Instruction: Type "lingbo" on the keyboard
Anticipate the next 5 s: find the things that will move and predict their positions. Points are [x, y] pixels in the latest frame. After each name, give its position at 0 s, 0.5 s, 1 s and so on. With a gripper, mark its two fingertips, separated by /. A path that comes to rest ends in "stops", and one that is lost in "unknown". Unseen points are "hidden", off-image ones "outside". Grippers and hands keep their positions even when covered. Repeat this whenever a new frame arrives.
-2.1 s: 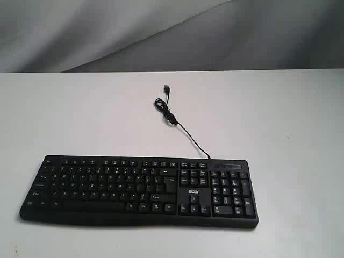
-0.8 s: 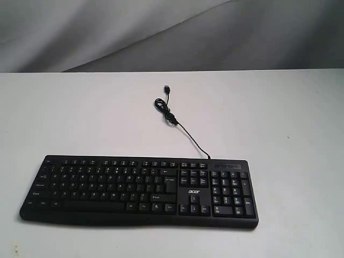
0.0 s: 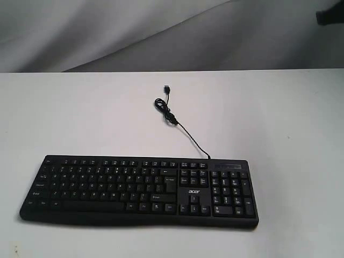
robot's right gripper: outside [258, 58]/[258, 58] [130, 130]/[130, 130] [118, 173]/[118, 173] [123, 184]/[123, 184] [123, 183]/[123, 183] [124, 184]/[124, 184] [126, 185]/[126, 185] [113, 169]/[113, 169] [114, 174]/[114, 174] [115, 176]/[115, 176]

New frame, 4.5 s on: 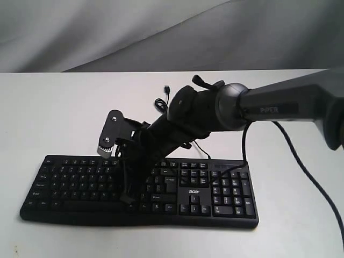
robot's right gripper: [114, 174]/[114, 174] [115, 176]/[115, 176] [99, 185]/[99, 185] [98, 193]/[98, 193] [98, 193]/[98, 193] [85, 175]/[85, 175] [83, 180]/[83, 180] [85, 182]/[85, 182] [82, 188]/[82, 188] [85, 193]/[85, 193] [86, 194]/[86, 194]

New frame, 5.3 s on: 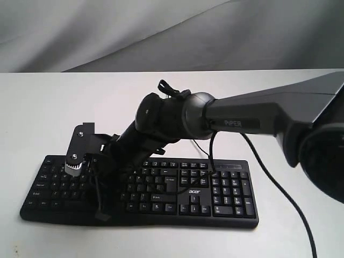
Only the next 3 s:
robot's right gripper: [87, 192]/[87, 192] [120, 170]/[120, 170] [122, 171]/[122, 171] [123, 174]/[123, 174] [123, 176]/[123, 176] [124, 178]/[124, 178] [120, 163]/[120, 163]

